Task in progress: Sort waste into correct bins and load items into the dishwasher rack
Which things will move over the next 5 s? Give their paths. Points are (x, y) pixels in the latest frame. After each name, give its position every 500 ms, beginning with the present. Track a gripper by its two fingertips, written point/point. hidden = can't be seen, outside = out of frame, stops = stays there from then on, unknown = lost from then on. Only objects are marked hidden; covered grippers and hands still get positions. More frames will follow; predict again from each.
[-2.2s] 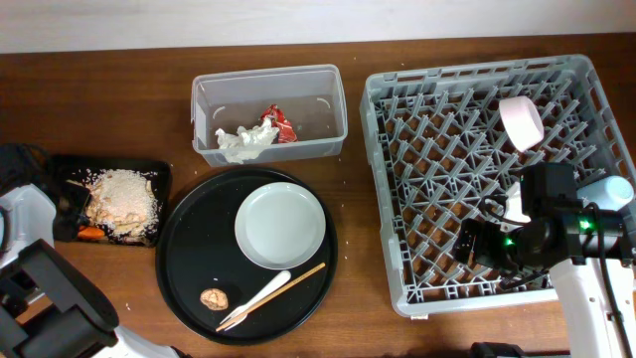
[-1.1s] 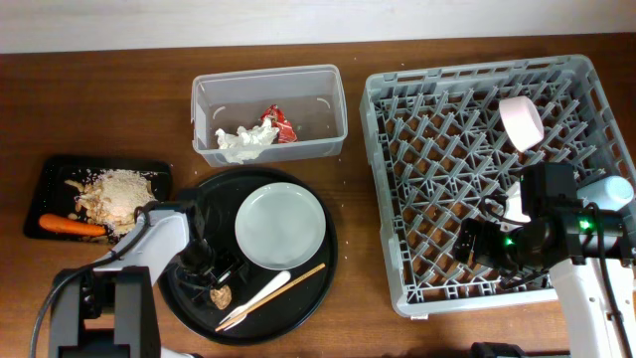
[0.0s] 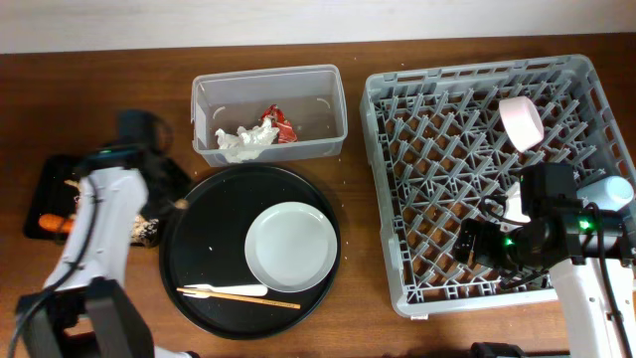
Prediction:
pale grey plate: (291, 247) (291, 247) (291, 247) (291, 247) (290, 247) (288, 248) (288, 248) (283, 248) (275, 249) (340, 199) (416, 140)
robot's left gripper: (175, 203)/(183, 196) (94, 233)/(101, 220) (100, 251)/(121, 215) (145, 269)/(180, 245) stops
robot's right gripper: (454, 250)/(505, 269) (454, 250)/(505, 269) (422, 245)/(470, 250) (310, 251)/(353, 234) (299, 259)/(341, 245) (292, 249)/(336, 235) (296, 252)/(339, 238) (292, 248)/(334, 234) (299, 254)/(326, 245) (317, 239)/(318, 239) (513, 106)/(513, 106)

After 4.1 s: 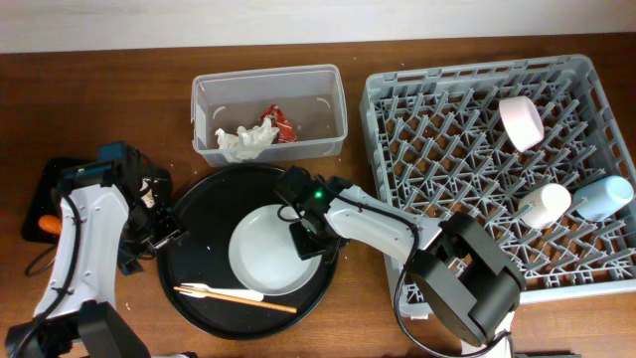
pale grey plate: (274, 250) (350, 191) (426, 132) (477, 92) (453, 119) (448, 131) stops
wooden chopstick: (236, 299) (235, 301) (235, 302) (235, 303) (235, 303) (235, 303) (236, 301) (254, 269) (281, 223) (399, 224) (396, 223)
white plastic fork: (222, 292) (223, 294) (224, 296) (226, 297) (226, 297) (226, 297) (227, 297) (232, 295) (238, 292) stops
robot's left gripper: (144, 268)/(179, 244) (144, 268)/(179, 244) (144, 268)/(179, 244) (144, 267)/(179, 243) (144, 266)/(179, 242) (144, 266)/(179, 242) (119, 271)/(153, 239) stops
robot's right gripper: (303, 252)/(323, 246) (329, 224)/(329, 224) (533, 104)/(533, 104) (504, 123)/(504, 123) (409, 149)/(435, 147) (391, 180)/(435, 172) (257, 324)/(280, 284) (276, 293)/(277, 292) (363, 202)/(364, 202) (398, 233)/(420, 228) (262, 301)/(274, 265)

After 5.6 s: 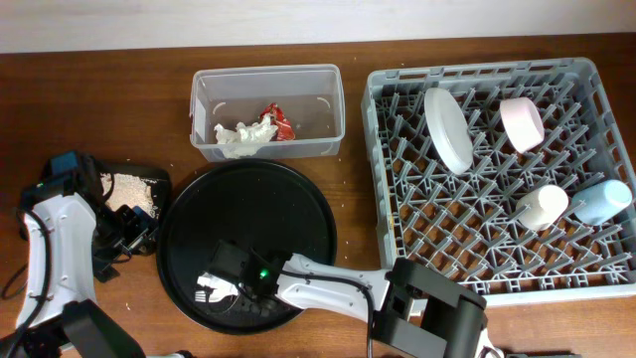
white plastic fork: (237, 291) hidden hidden (393, 212) stops
robot's left gripper: (120, 272)/(153, 240) (120, 272)/(153, 240) (120, 272)/(153, 240) (213, 221)/(262, 224) (161, 236)/(220, 238) (151, 247)/(213, 250) (152, 247)/(214, 250) (152, 247)/(214, 250) (152, 247)/(214, 250) (160, 229)/(215, 227) (169, 226)/(224, 230)
robot's right gripper: (246, 296)/(249, 281) (307, 219)/(308, 219) (394, 216)/(415, 212) (434, 193)/(481, 199) (476, 228)/(534, 231) (479, 241)/(538, 243) (456, 207)/(510, 202) (446, 217)/(497, 214) stops

